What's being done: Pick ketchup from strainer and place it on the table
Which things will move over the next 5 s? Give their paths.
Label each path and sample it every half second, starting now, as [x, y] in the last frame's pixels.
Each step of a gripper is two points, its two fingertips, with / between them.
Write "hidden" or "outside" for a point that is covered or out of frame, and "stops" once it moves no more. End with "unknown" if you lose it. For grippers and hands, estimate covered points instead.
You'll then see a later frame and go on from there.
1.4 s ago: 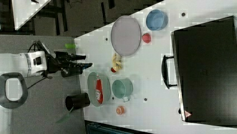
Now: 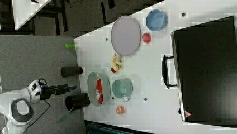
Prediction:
red ketchup bottle: [99, 90] [99, 90] [99, 90] [99, 90] [97, 90] [94, 89] [76, 82] [70, 71] [88, 60] [113, 54] [126, 59]
black robot gripper: [76, 87]/[69, 86] [85, 89]/[77, 88] [93, 91]/[86, 91] [102, 94]/[95, 94] [101, 94]/[94, 94] [99, 95]/[92, 94] [80, 90]/[73, 88] [75, 80]/[67, 77] [93, 70]/[84, 66] [116, 66]/[108, 60] [128, 69]/[121, 64]

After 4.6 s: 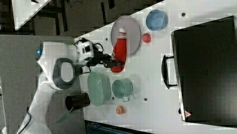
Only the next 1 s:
red ketchup bottle: [120, 52] [129, 62] [138, 71]
black robot gripper: [123, 64]/[115, 59] [130, 70]/[123, 66] [137, 76]/[131, 73]

